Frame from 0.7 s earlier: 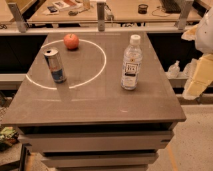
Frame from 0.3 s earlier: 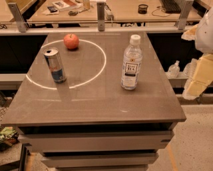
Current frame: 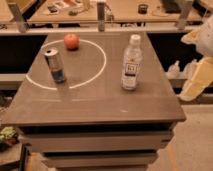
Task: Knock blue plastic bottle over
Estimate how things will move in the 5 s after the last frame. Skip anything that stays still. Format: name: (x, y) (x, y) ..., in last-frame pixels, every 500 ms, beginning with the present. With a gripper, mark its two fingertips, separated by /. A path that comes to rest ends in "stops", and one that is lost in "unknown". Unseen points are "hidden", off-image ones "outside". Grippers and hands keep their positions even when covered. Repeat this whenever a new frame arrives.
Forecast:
clear plastic tea bottle: (132, 64) (132, 64) (132, 64) (132, 64) (132, 64) (132, 64) (132, 64) (132, 64) (131, 64) (131, 61) (133, 49)
robot gripper: (182, 40)/(184, 98) (191, 49)/(185, 102) (192, 50)/(180, 100) (190, 47)/(176, 96) (180, 46)/(164, 92) (166, 48)/(150, 90) (150, 49)/(138, 91) (142, 48)/(130, 89) (135, 52)/(124, 82) (131, 51)/(120, 72) (132, 39)/(123, 61)

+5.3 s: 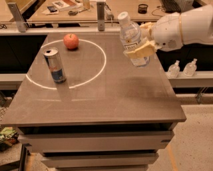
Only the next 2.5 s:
clear plastic tea bottle: (134, 41) (132, 48) (130, 55) (130, 61) (132, 65) (135, 69)
robot gripper: (132, 31)/(125, 53) (128, 37)/(126, 60) (124, 44)/(128, 67) (122, 51)/(130, 72) (124, 56)/(132, 76) (126, 62)/(134, 80)

